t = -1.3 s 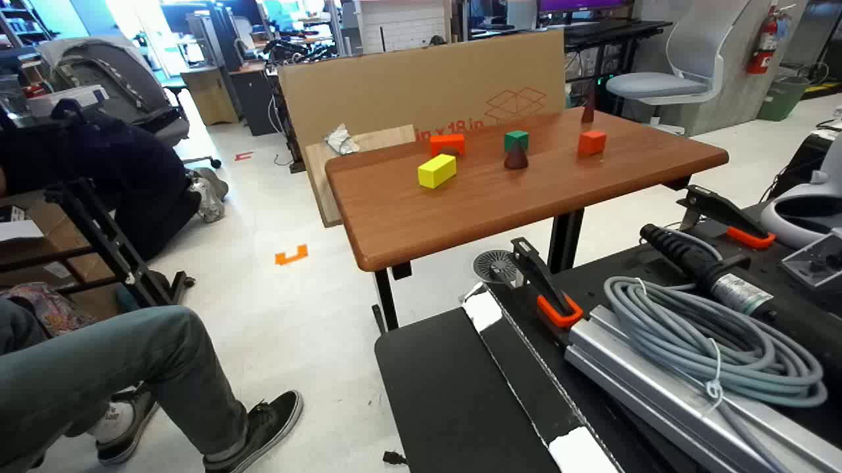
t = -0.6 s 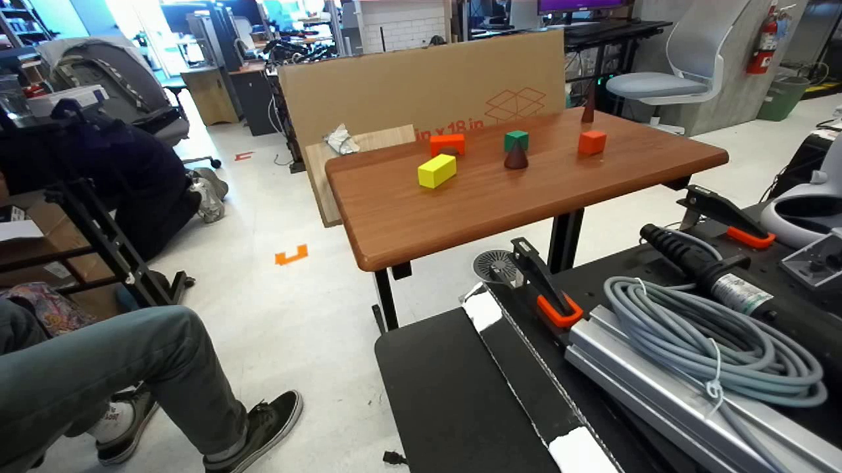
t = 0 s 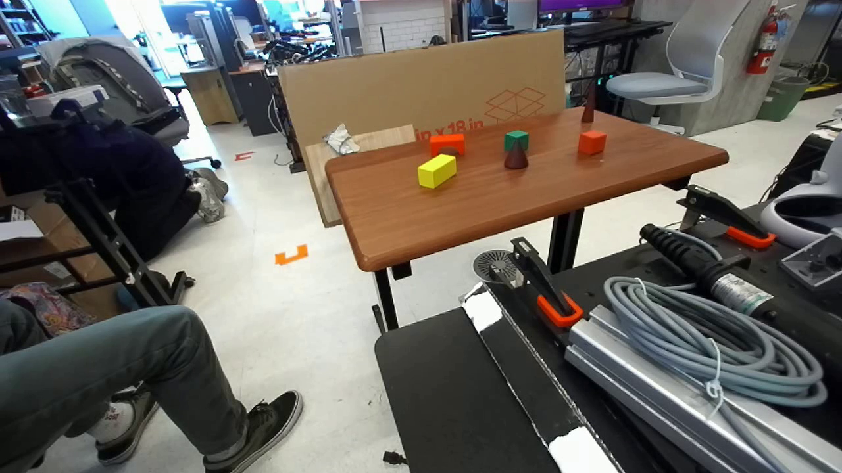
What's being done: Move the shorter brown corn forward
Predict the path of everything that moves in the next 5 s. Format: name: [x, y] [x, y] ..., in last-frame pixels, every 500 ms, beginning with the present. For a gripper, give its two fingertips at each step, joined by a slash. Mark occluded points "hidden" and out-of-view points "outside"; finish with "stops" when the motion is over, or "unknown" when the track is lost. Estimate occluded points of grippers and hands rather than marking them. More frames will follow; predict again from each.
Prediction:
short brown cone: [516, 158] [516, 158] [516, 158] [516, 158] [516, 158] [514, 158] [522, 145] [537, 116] [547, 93] [543, 110] [539, 122]
gripper: outside outside outside [550, 79]/[507, 90] [534, 131]/[494, 148] [525, 159]/[496, 173] [528, 153]/[511, 161] [544, 121]/[525, 126] [556, 94]/[538, 98] [550, 115]/[534, 120] [544, 129]/[530, 134]

